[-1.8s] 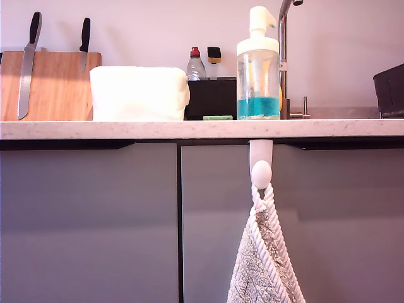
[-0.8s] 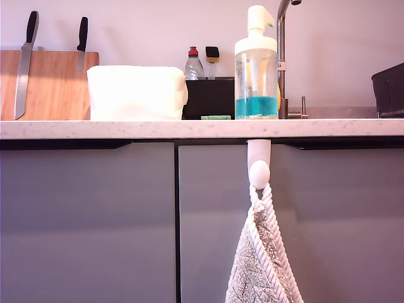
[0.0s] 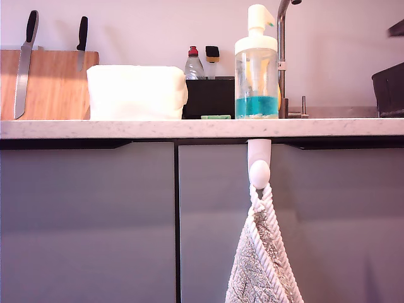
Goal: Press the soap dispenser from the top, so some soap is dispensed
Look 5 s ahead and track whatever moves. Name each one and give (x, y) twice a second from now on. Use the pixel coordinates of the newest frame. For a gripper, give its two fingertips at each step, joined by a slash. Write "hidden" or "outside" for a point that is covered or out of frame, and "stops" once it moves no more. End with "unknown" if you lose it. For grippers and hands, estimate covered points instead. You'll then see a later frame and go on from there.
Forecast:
left gripper: outside outside outside (132, 1)/(129, 0) outside outside outside (259, 2)/(257, 1) (261, 2)/(258, 1) (263, 3)/(260, 2) (264, 3)/(262, 2)
right gripper: (388, 32)/(403, 51) (288, 42)/(326, 60) (258, 70)/(297, 80) (236, 93)/(273, 96) (231, 101)/(261, 102) stops

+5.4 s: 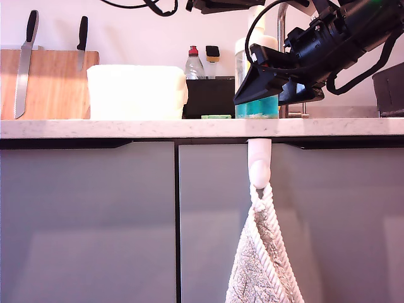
left gripper: (265, 4)/(263, 2) (260, 1)/(258, 0) (205, 1)/(202, 0) outside outside outside outside outside outside (42, 32)/(45, 28) outside
right gripper: (234, 102)/(260, 103) (234, 102)/(259, 102) (234, 102)/(259, 102) (234, 103)/(261, 103) (236, 105)/(269, 106) (243, 100)/(278, 102) (267, 81)/(302, 85) (292, 68)/(328, 71) outside outside outside

